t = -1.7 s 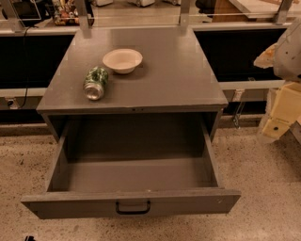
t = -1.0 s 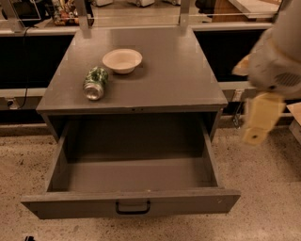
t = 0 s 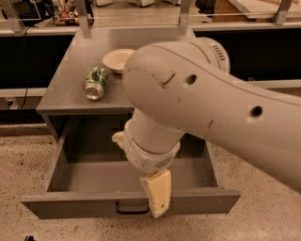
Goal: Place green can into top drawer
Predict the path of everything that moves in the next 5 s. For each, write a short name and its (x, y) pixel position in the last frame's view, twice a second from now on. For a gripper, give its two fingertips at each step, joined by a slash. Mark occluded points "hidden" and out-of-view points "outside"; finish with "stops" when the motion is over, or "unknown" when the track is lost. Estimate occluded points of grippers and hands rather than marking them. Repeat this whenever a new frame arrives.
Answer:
robot gripper with yellow fingers: (157, 216)/(113, 138) (144, 182)/(88, 125) (132, 149)/(64, 112) (121, 132)/(48, 103) (109, 114)/(32, 94) (119, 82)/(43, 75) (124, 64)/(48, 67) (127, 56)/(53, 65) (133, 54)/(66, 64) (138, 54)/(75, 64) (137, 59)/(77, 65)

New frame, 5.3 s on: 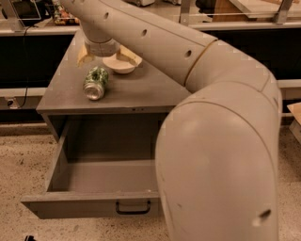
green can: (96, 83) (96, 83) (96, 83) (98, 82) (103, 78) (121, 80) (142, 89) (160, 120) (171, 134) (171, 135) (170, 138)
robot gripper with yellow fingers: (136, 64)/(79, 66) (129, 72)/(80, 72) (121, 80)/(81, 79) (116, 83)/(84, 81) (116, 77)/(90, 75) (137, 77)/(109, 72) (160, 87)/(132, 79) (181, 123)/(155, 108) (191, 140)/(168, 122) (190, 143)/(169, 124) (183, 148)/(167, 127)

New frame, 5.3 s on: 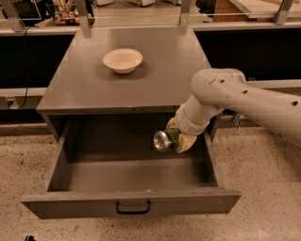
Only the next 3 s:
green can: (169, 140) (165, 141) (162, 143) (161, 151) (161, 156) (160, 160) (160, 161)
robot gripper with yellow fingers: (179, 152)/(166, 129) (174, 153)/(163, 130) (171, 156)/(161, 131) (171, 165)/(163, 142) (169, 171)/(164, 148) (174, 178)/(165, 142) (177, 184)/(165, 134)

